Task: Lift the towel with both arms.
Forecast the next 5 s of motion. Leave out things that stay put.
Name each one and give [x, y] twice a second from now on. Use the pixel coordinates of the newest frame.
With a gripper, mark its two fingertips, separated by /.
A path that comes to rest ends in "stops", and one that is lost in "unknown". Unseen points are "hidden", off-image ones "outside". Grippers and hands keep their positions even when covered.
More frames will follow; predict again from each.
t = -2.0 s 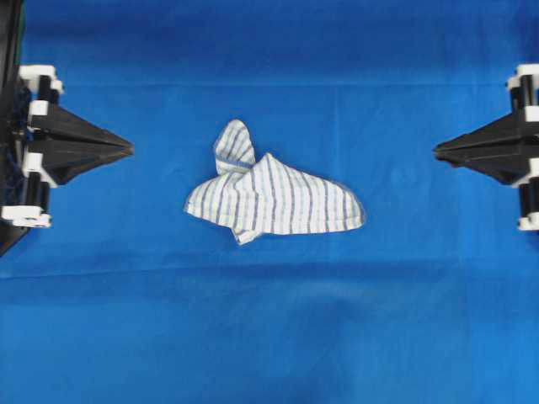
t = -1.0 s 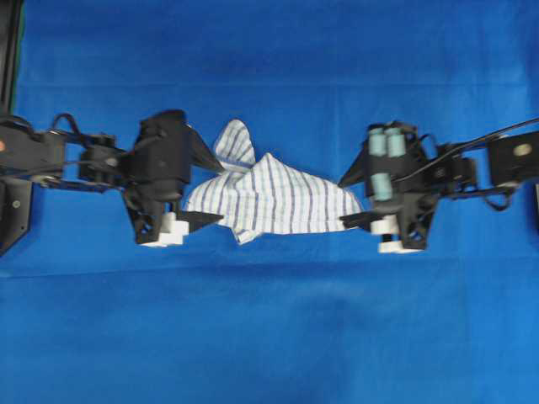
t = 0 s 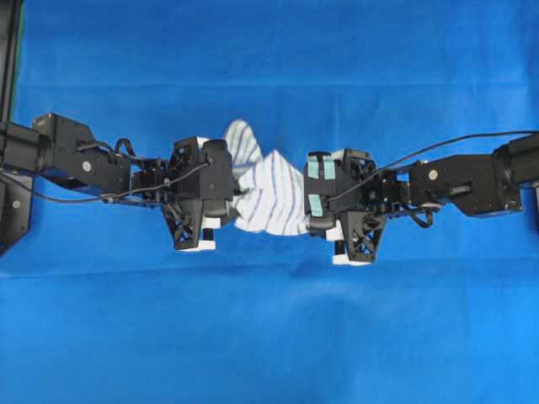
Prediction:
blue-striped white towel: [269, 192] [269, 192] [269, 170] [276, 127] [276, 122] [294, 194] [295, 195] [295, 194] [295, 194] [295, 194] [292, 191]
robot's left gripper: [232, 201]/[231, 220] [226, 208]/[225, 215] [225, 181]/[225, 189] [216, 139]/[215, 149] [218, 133]/[218, 144] [220, 98]/[216, 176] [237, 141]/[231, 210] [253, 179]/[248, 236] [257, 190]/[252, 243] [256, 207]/[254, 231] [246, 215]/[245, 220]
robot's right gripper: [313, 236]/[312, 202] [315, 224]/[314, 207] [326, 187]/[326, 166] [356, 137]/[356, 110] [363, 134]/[363, 107] [355, 158]/[357, 80] [356, 188]/[355, 119] [343, 248]/[335, 189] [324, 265]/[315, 213] [315, 255]/[310, 212] [313, 237]/[311, 221]

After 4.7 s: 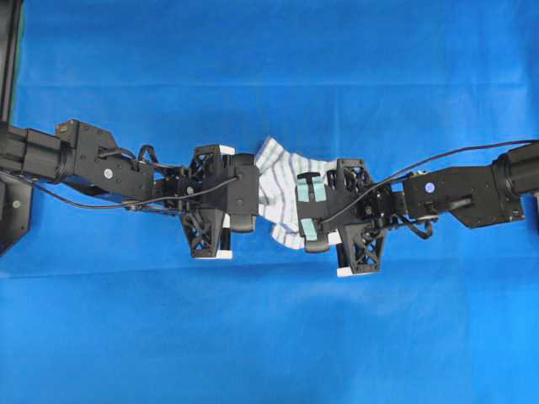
blue-striped white towel: [295, 194] [291, 189] [290, 173] [290, 158] [289, 157] [278, 171] [277, 189] [276, 200] stops
robot's left gripper: [251, 216]/[251, 221] [243, 210]/[242, 215] [225, 175]/[224, 181] [203, 144]/[202, 151] [209, 140]/[208, 148] [212, 98]/[207, 177] [207, 120]/[202, 195] [239, 180]/[233, 243] [267, 204]/[262, 258] [266, 213]/[262, 263] [265, 228]/[265, 234]
robot's right gripper: [313, 237]/[311, 221] [309, 229]/[308, 212] [320, 184]/[319, 162] [336, 137]/[336, 111] [335, 138]/[335, 112] [335, 167]/[335, 82] [336, 179]/[336, 100] [340, 250]/[334, 188] [333, 268]/[326, 213] [328, 275]/[322, 224] [325, 254]/[323, 236]

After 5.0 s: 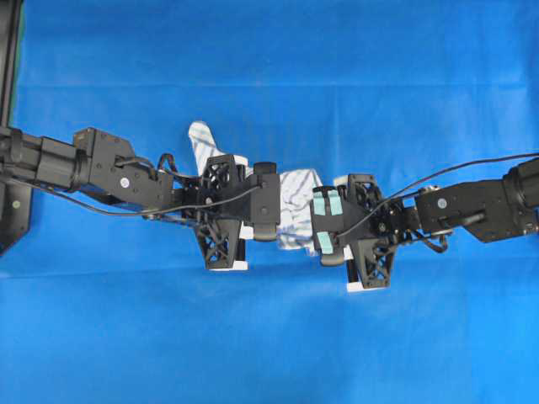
blue-striped white towel: [275, 200] [271, 200] [265, 180] [259, 160] [257, 156] [263, 195] [266, 221] stops
robot's left gripper: [265, 228]/[265, 234] [256, 225]/[256, 231] [237, 186]/[236, 193] [216, 158]/[215, 166] [217, 152]/[217, 161] [215, 109]/[208, 195] [220, 156]/[209, 233] [230, 209]/[218, 273] [241, 225]/[232, 280] [239, 232]/[230, 283] [235, 252]/[234, 257]
robot's right gripper: [325, 254]/[322, 236] [325, 247]/[323, 227] [329, 200]/[327, 175] [341, 155]/[340, 124] [342, 150]/[341, 118] [337, 173]/[337, 88] [340, 207]/[338, 130] [344, 257]/[339, 194] [339, 278]/[331, 224] [332, 285]/[325, 235] [325, 256]/[323, 237]

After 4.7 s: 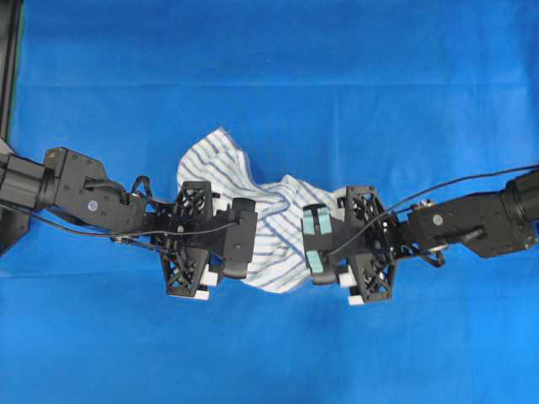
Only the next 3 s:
blue-striped white towel: [266, 221] [264, 219] [256, 215] [258, 191] [259, 166] [263, 166] [266, 187]
robot's left gripper: [238, 239]/[231, 275] [234, 249]/[233, 254] [228, 227]/[227, 233] [213, 180]/[212, 188] [206, 148]/[205, 157] [209, 145]/[208, 155] [212, 105]/[203, 193]
robot's right gripper: [330, 278]/[324, 233] [325, 256]/[323, 237] [319, 235]/[316, 214] [339, 180]/[338, 152] [358, 150]/[357, 118] [358, 150]/[357, 118] [359, 178]/[357, 90]

